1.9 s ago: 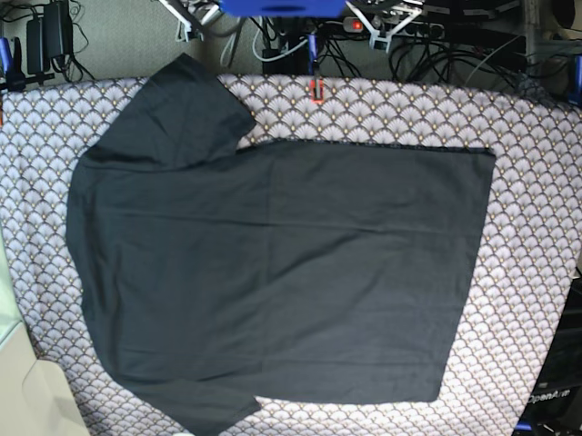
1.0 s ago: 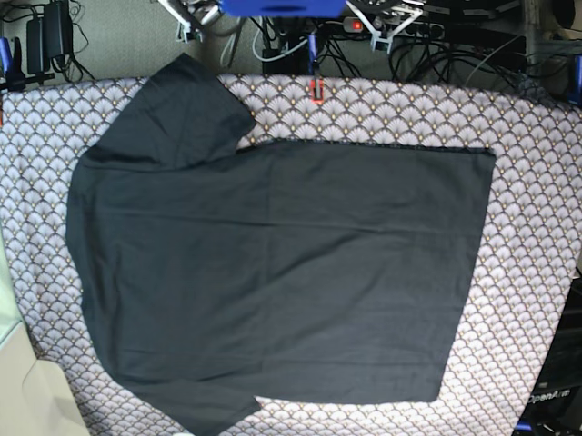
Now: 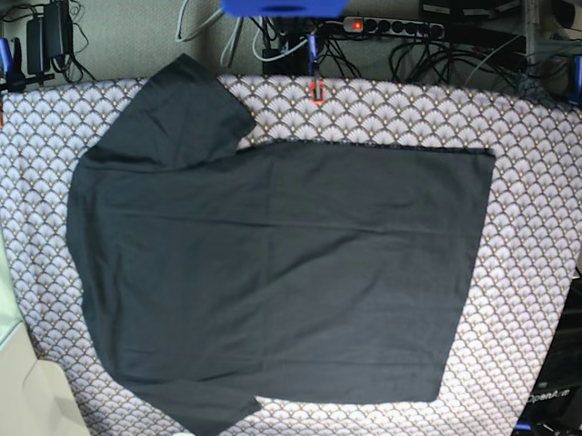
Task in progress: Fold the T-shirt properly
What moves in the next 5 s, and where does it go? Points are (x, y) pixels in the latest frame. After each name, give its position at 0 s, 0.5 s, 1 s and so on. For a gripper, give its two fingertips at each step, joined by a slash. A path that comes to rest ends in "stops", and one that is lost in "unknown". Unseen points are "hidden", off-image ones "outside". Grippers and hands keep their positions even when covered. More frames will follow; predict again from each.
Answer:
robot's left gripper: outside (436, 4)/(436, 4) (474, 141)/(474, 141) (481, 166)/(481, 166) (489, 186)/(489, 186) (518, 193)/(517, 193) (521, 192)/(521, 192) (531, 190)/(531, 190) (522, 172)/(510, 175) (485, 173)/(473, 175) (509, 160)/(478, 166)
robot's right gripper: outside (136, 25)/(134, 26) (140, 125)/(138, 125) (163, 139)/(141, 142) (132, 130)/(113, 127) (139, 103)/(121, 98) (167, 97)/(149, 94) (175, 86)/(172, 86) (183, 90)/(182, 90) (192, 89)/(191, 89) (188, 92)/(187, 92)

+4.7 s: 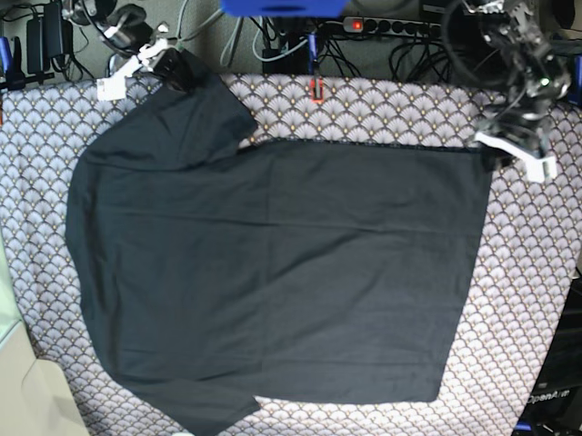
dark grey T-shirt: (262, 256) (262, 256) (262, 256) (262, 257) (263, 265) (263, 284) (264, 300) (264, 307) (264, 311) (264, 314) (263, 315)
robot's left gripper: (494, 168)/(482, 171) (505, 161)/(476, 167) (492, 171)/(469, 178) (478, 168)/(477, 168) (481, 191)/(480, 192) (487, 248)/(486, 249) (463, 267)/(462, 268) (486, 302)/(485, 303) (497, 308)/(496, 309) (488, 303)/(487, 304) (480, 340)/(478, 341)
robot's right gripper: (190, 89)/(189, 89) (188, 92)/(187, 92) (186, 92)/(184, 92) (183, 92)/(182, 92) (166, 147)/(165, 148) (139, 238)/(138, 239) (132, 307)/(131, 307) (148, 312)/(147, 312) (147, 320)/(146, 320) (119, 338)/(118, 337) (122, 338)/(121, 338)

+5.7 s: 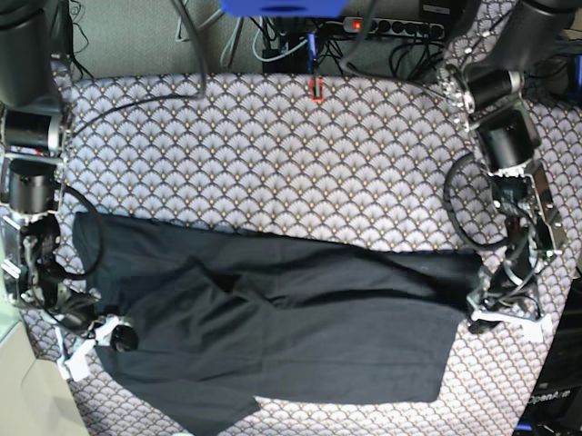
dark grey T-shirt: (262, 316) (262, 316) (262, 316) (262, 316) (262, 316) (262, 316) (263, 308) (265, 295) (279, 260) (280, 243) (278, 226)
robot's left gripper: (481, 325)/(470, 333) (496, 311)/(476, 324) (483, 243)/(462, 253) (493, 243)/(473, 253) (488, 275)/(471, 289) (471, 268)/(453, 281) (468, 269)/(467, 270) (479, 243)/(478, 244) (491, 174)/(490, 175) (489, 165)/(488, 165) (488, 143)/(487, 143)
robot's right gripper: (136, 346)/(129, 346) (130, 326)/(109, 322) (105, 248)/(86, 242) (99, 236)/(80, 229) (116, 238)/(97, 232) (116, 238)/(97, 232) (112, 231)/(109, 231) (93, 207)/(90, 207) (99, 175)/(96, 175) (106, 139)/(103, 139) (105, 117)/(102, 117)

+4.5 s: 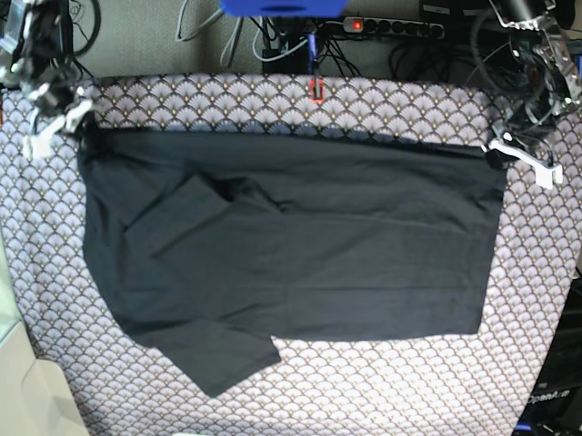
dark grey T-shirt: (280, 243) (278, 226) (282, 218) stops
robot's left gripper: (489, 165)/(488, 165) (488, 143)/(487, 143) (498, 136)/(497, 136) (508, 128)/(488, 130) (546, 119)/(527, 124) (576, 160)/(558, 166) (559, 218)/(538, 223) (560, 218)/(536, 221) (567, 194)/(542, 195) (567, 189)/(542, 190) (563, 199)/(537, 201)
robot's right gripper: (106, 139)/(103, 139) (105, 117)/(102, 117) (102, 115)/(99, 116) (103, 111)/(86, 112) (56, 119)/(39, 116) (36, 190)/(18, 190) (78, 290)/(60, 289) (115, 293)/(98, 290) (129, 288)/(112, 285) (127, 280)/(111, 276) (118, 272)/(116, 272)

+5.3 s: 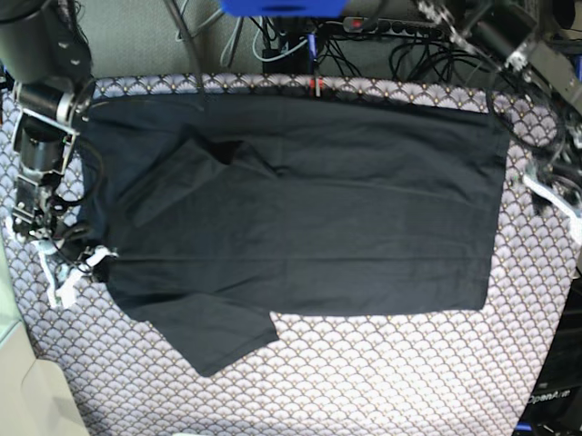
robot's left gripper: (561, 210)/(535, 212) (548, 231)/(524, 234) (557, 215)/(531, 218) (555, 191)/(530, 193) (552, 187)/(527, 189) (553, 190)/(528, 191) (531, 258)/(506, 261) (494, 294)/(472, 300) (477, 293)/(456, 300) (498, 294)/(477, 302) (487, 284)/(467, 292)
robot's right gripper: (108, 278)/(105, 278) (102, 275)/(97, 275) (106, 276)/(84, 278) (109, 281)/(89, 277) (115, 276)/(94, 273) (111, 271)/(109, 271) stops

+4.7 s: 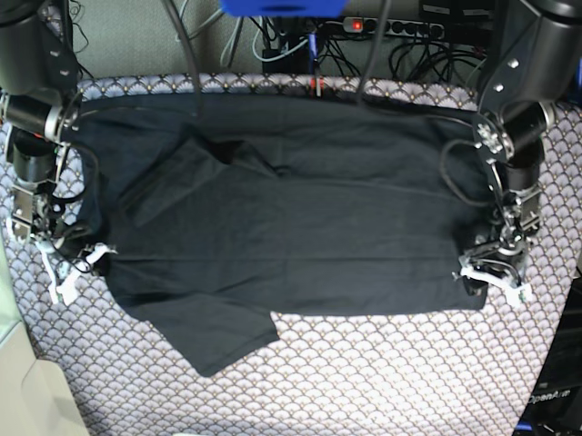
dark grey T-shirt: (279, 216) (279, 215) (280, 211) (282, 201) (283, 186) (281, 181) stops
robot's left gripper: (488, 285)/(468, 293) (478, 285)/(476, 286) (490, 281)/(489, 281) (502, 283)/(501, 283) (511, 258)/(510, 258) (512, 222)/(511, 222) (510, 214)/(509, 214) (508, 214)/(507, 214) (508, 214)/(507, 214) (508, 213)/(507, 213) (512, 211)/(511, 211)
robot's right gripper: (109, 272)/(107, 272) (109, 271)/(108, 271) (98, 268)/(96, 268) (92, 253)/(91, 254) (84, 232)/(83, 232) (88, 174)/(86, 174) (68, 203)/(62, 206) (100, 213)/(79, 223) (104, 218)/(84, 226) (113, 203)/(111, 204) (100, 187)/(98, 188)

